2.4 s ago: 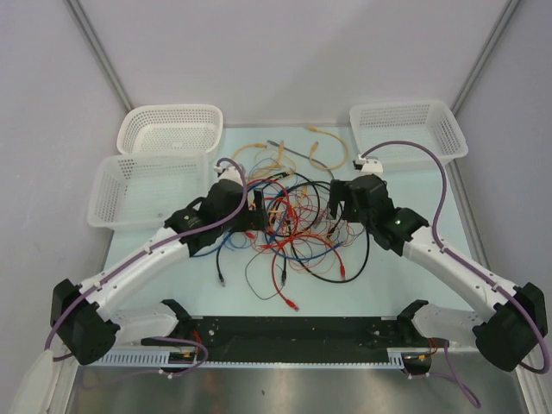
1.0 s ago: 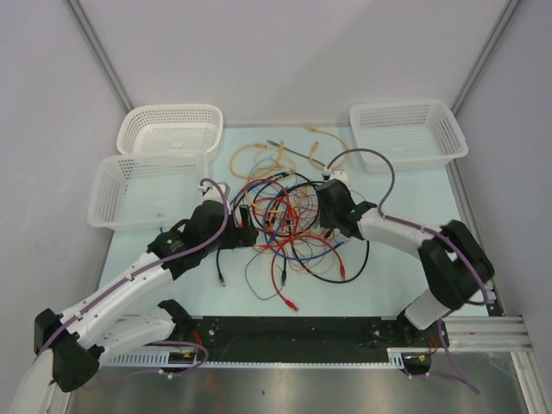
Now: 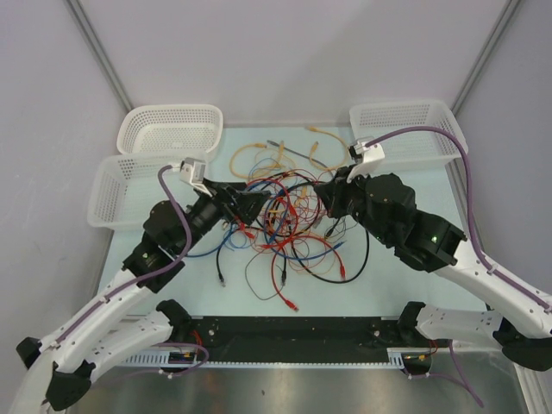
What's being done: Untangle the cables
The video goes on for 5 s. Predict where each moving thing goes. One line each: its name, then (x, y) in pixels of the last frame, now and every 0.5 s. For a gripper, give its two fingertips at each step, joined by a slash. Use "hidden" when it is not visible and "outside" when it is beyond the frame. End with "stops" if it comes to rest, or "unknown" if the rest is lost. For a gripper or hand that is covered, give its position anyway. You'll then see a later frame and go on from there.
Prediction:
thin red wire: (298, 207) (294, 199) (286, 173) (275, 124) (285, 129) (323, 156) (365, 184) (353, 149) (375, 117) (397, 100) (398, 90)
robot's left gripper: (247, 184)/(269, 191) (275, 187)/(282, 190) (261, 140)/(261, 140) (246, 75)/(246, 75) (250, 83)/(250, 83) (244, 100)/(244, 100) (209, 147)/(243, 145) (225, 168)/(254, 171) (221, 200)/(248, 201) (222, 214)/(249, 214) (232, 227)/(258, 227)
robot's right gripper: (317, 186)/(317, 186) (311, 190)/(311, 190) (305, 194)/(336, 186) (305, 194)/(334, 187) (268, 179)/(294, 170) (283, 161)/(283, 161) (372, 125)/(372, 125) (351, 80)/(351, 80) (399, 58)/(399, 58) (432, 23)/(432, 23) (425, 29)/(425, 29)

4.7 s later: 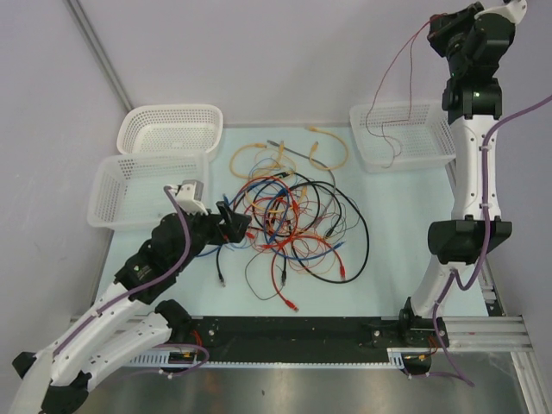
thin red wire: (397, 95) (398, 88) (393, 133) (396, 140) (400, 146) (402, 149) (402, 149) hidden (402, 149) stops
thin red wire: (307, 224) (307, 224) (307, 224) (307, 224) (307, 224) (307, 224) (308, 217) (315, 165) (348, 133) (376, 111) (367, 119)
robot's left gripper: (222, 216)/(249, 216) (235, 229)/(261, 228) (241, 228)/(267, 228) (241, 220)/(267, 221) (236, 219)/(262, 220) (230, 228)/(257, 228) (225, 227)/(252, 226) (238, 212)/(262, 214) (242, 209)/(266, 212) (237, 216)/(261, 218) (238, 218)/(264, 220)
robot's right gripper: (435, 18)/(435, 18) (428, 31)/(428, 31) (404, 86)/(412, 94) (377, 93)/(400, 110) (288, 210)/(306, 207) (311, 233)/(325, 229) (323, 222)/(323, 222) (334, 140)/(334, 140) (380, 114)/(380, 114) (396, 95)/(396, 95) (395, 108)/(410, 118)

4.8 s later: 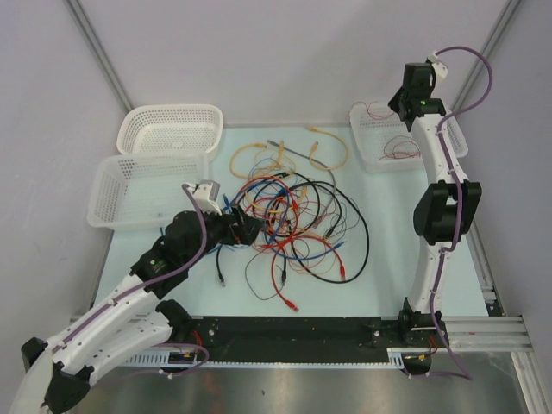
thin red wire: (369, 111) (364, 130) stops
thin red wire: (312, 219) (312, 219) (312, 219) (312, 219) (312, 218) (310, 200) (308, 144) (318, 115) (324, 124) (345, 118) (381, 75)
robot's left gripper: (238, 217)/(263, 219) (238, 218)/(264, 221) (234, 223)/(258, 225) (234, 231)/(258, 232) (235, 233)/(259, 234) (236, 234)/(261, 234) (241, 221)/(265, 222) (260, 205)/(280, 210) (286, 201)/(306, 210) (268, 199)/(294, 200) (221, 213)/(247, 211)
robot's right gripper: (400, 105)/(400, 105) (382, 111)/(404, 124) (316, 201)/(324, 201) (308, 227)/(328, 223) (323, 217)/(325, 217) (314, 191)/(314, 191) (337, 115)/(337, 115) (353, 80)/(353, 80) (334, 96)/(334, 96) (380, 83)/(380, 83) (417, 24)/(417, 24)

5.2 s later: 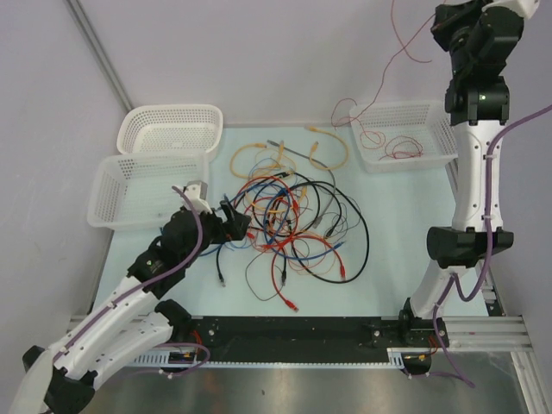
thin red wire: (387, 61) (422, 74) (402, 140) (405, 143) stops
long red network cable: (299, 257) (299, 257) (299, 257) (299, 257) (299, 257) (299, 257) (295, 238) (289, 215) (290, 220) (289, 247) (289, 250)
blue network cable: (293, 231) (293, 231) (293, 231) (293, 231) (293, 231) (293, 231) (288, 231) (281, 230) (282, 233) (285, 237) (285, 237)
robot's left gripper: (222, 219)/(248, 217) (229, 222)/(255, 220) (235, 223)/(261, 221) (235, 221)/(261, 219) (231, 225)/(255, 224) (228, 237)/(253, 235) (228, 239)/(253, 237) (227, 235)/(252, 234) (231, 209)/(253, 211) (246, 207)/(267, 208) (263, 210)/(282, 219)
robot's right gripper: (442, 8)/(442, 8) (451, 27)/(451, 27) (410, 102)/(422, 114) (348, 105)/(371, 116) (306, 222)/(316, 221) (313, 241)/(324, 238) (319, 242)/(322, 241) (307, 213)/(307, 213) (309, 193)/(309, 193) (316, 199)/(316, 199) (320, 203)/(320, 203)

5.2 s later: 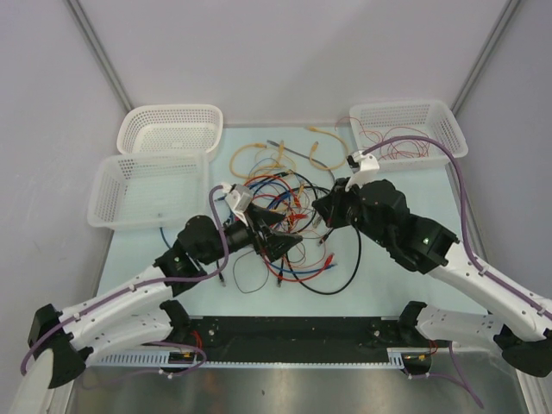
thin yellow wire: (281, 200) (281, 200) (275, 199) (250, 181) (196, 130) (179, 112) (182, 138) (170, 160) (167, 175) (165, 190) (165, 197)
robot's left gripper: (285, 216)/(301, 235) (312, 217)/(315, 222) (290, 210)/(290, 210) (228, 147)/(228, 147) (185, 54)/(185, 54) (177, 37)/(177, 37) (170, 62)/(170, 62) (144, 43)/(144, 43) (147, 64)/(147, 64) (147, 129)/(147, 129) (134, 160)/(162, 146)
robot's right gripper: (314, 202)/(314, 202) (308, 205)/(308, 205) (304, 205)/(330, 201) (308, 206)/(335, 201) (302, 206)/(328, 199) (269, 206)/(292, 194) (281, 207)/(305, 195) (294, 201)/(319, 191) (297, 202)/(322, 193) stops

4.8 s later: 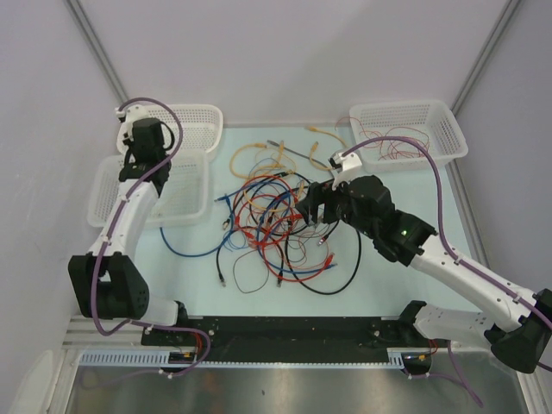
short red network cable: (265, 198) (265, 198) (265, 198) (265, 198) (265, 198) (266, 198) (277, 207) (279, 210) (280, 209) (306, 180) (352, 132)
long red network cable: (289, 250) (289, 250) (289, 250) (289, 250) (289, 251) (293, 255) (303, 259) stops
robot's left gripper: (143, 154)/(150, 151) (153, 147)/(183, 134) (259, 216)/(282, 220) (283, 197)/(307, 200) (285, 191)/(293, 190) (288, 197)/(288, 197) (295, 220)/(295, 220) (295, 229)/(295, 229) (294, 232)/(294, 232) (283, 227)/(293, 238) (258, 221)/(275, 230)
robot's right gripper: (297, 204)/(321, 195) (297, 204)/(321, 196) (307, 212)/(331, 206) (315, 209)/(340, 207) (318, 210)/(342, 208) (325, 206)/(349, 205) (310, 200)/(331, 200) (290, 204)/(305, 206) (292, 204)/(295, 205) (320, 184)/(320, 184) (382, 127)/(382, 127)

